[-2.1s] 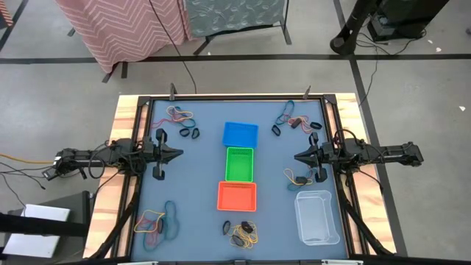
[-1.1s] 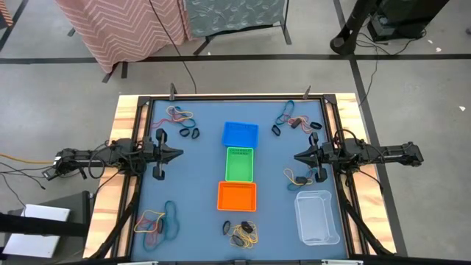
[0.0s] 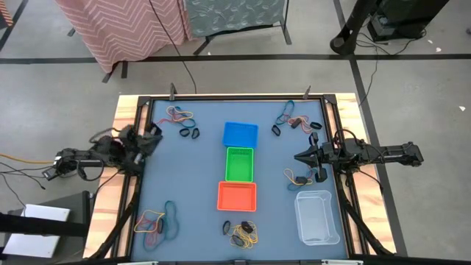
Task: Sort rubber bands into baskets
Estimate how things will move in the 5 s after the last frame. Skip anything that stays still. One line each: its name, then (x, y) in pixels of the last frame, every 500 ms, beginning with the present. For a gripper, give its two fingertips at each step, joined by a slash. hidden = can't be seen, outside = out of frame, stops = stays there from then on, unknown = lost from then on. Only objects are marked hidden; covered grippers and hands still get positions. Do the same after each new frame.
black elastic band: (196, 133) (196, 133) (196, 133) (196, 133) hidden hidden (237, 132) (243, 132) (249, 133) stops
robot's left gripper: (162, 136)/(162, 136) (189, 138)/(192, 140) (199, 132)/(206, 134) (194, 130)/(202, 133) (197, 134)/(204, 137) (209, 126)/(210, 126) (236, 135)/(237, 136) (237, 131)/(242, 139) (202, 122)/(209, 131) (186, 130)/(193, 137) (188, 136)/(190, 139)

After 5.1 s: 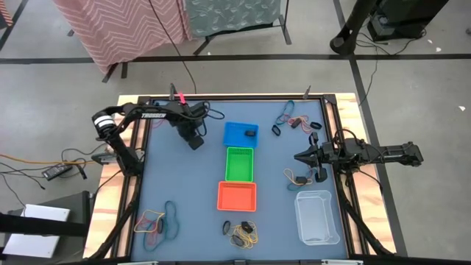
black elastic band: (276, 130) (276, 130) (276, 130) (276, 130) (276, 130) hidden hidden hidden (251, 123) (244, 129) (239, 138)
robot's left gripper: (191, 137)/(192, 138) (224, 128)/(224, 128) (242, 134)/(243, 136) (242, 134)/(246, 141) (195, 98)/(198, 106) (184, 95)/(187, 101) (195, 114)/(197, 119) (194, 112)/(196, 118) (193, 104)/(196, 111) (201, 110)/(205, 117) (203, 113)/(205, 120)
robot's right gripper: (294, 158)/(294, 156) (294, 158)/(294, 156) (294, 158)/(294, 156) (294, 158)/(294, 156) (319, 126)/(318, 125) (285, 112)/(285, 111) (273, 129)/(277, 127) (272, 135)/(281, 131) (264, 127)/(264, 127) (239, 139)/(241, 138) (238, 139)/(245, 132)

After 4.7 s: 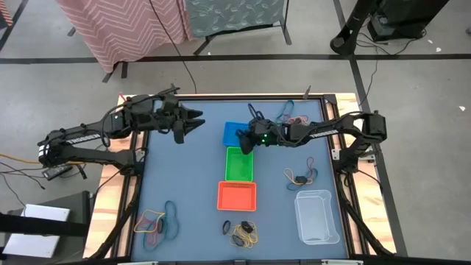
yellow rubber band: (249, 233) (249, 233) (249, 233) (249, 233) hidden hidden hidden hidden hidden hidden (246, 197)
robot's left gripper: (202, 113)/(205, 120) (203, 113)/(205, 120) (202, 116)/(204, 123) (202, 119)/(204, 127) (200, 121)/(203, 130) (200, 121)/(203, 131) (200, 121)/(202, 130) (200, 121)/(202, 130) (199, 119)/(202, 129) (199, 118)/(202, 127) (198, 115)/(203, 123)
robot's right gripper: (239, 137)/(243, 134) (238, 139)/(246, 133) (246, 196)/(245, 186) (250, 238)/(247, 224) (244, 240)/(245, 230) (244, 236)/(244, 230) (247, 232)/(248, 224) (246, 235)/(247, 226) (249, 232)/(249, 232) (245, 177)/(245, 176) (254, 208)/(254, 208)

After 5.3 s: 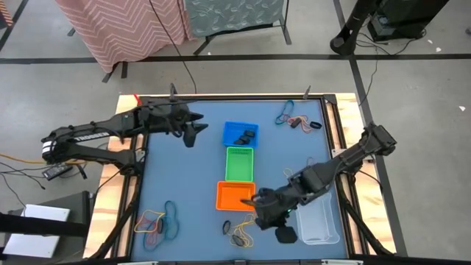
black elastic band: (296, 123) (296, 123) (296, 123) (296, 123) hidden hidden hidden (292, 123) (273, 123) (253, 122) hidden
robot's left gripper: (204, 117)/(208, 125) (213, 122)/(217, 130) (209, 116)/(209, 125) (208, 113)/(209, 122) (208, 114)/(210, 122) (217, 118)/(219, 126) (228, 121)/(230, 128) (229, 124)/(231, 131) (227, 120)/(229, 127) (221, 115)/(225, 123) (206, 126)/(209, 134)
robot's right gripper: (262, 230)/(262, 230) (259, 209)/(259, 208) (240, 125)/(240, 124) (236, 131)/(237, 129) (242, 142)/(248, 131) (292, 159)/(299, 150) (295, 117)/(305, 117) (290, 124)/(299, 125) (288, 118)/(289, 118) (252, 123)/(252, 123) (241, 136)/(242, 136)

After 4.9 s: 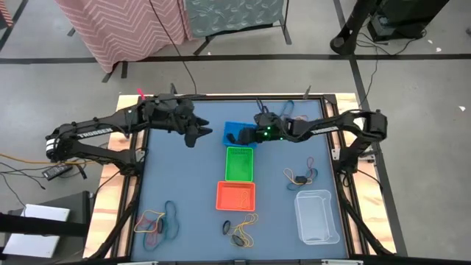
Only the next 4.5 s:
yellow rubber band: (296, 177) (296, 177) (296, 177) (296, 177) (296, 177) (297, 177) hidden (289, 177) (285, 176) (285, 176)
teal rubber band: (302, 180) (302, 180) (302, 180) (302, 180) (302, 180) (302, 180) (293, 169) (289, 180) stops
robot's left gripper: (209, 124)/(212, 131) (204, 130)/(208, 138) (209, 132)/(212, 141) (218, 134)/(221, 142) (219, 134)/(222, 142) (219, 133)/(222, 142) (219, 132)/(222, 141) (219, 132)/(222, 141) (218, 130)/(222, 139) (216, 130)/(221, 138)
robot's right gripper: (241, 136)/(242, 136) (243, 138)/(248, 136) (279, 174)/(283, 167) (298, 180)/(304, 171) (297, 184)/(303, 176) (296, 176)/(297, 176) (298, 168)/(298, 168) (294, 178)/(296, 174) (289, 162)/(289, 162) (242, 150)/(242, 150)

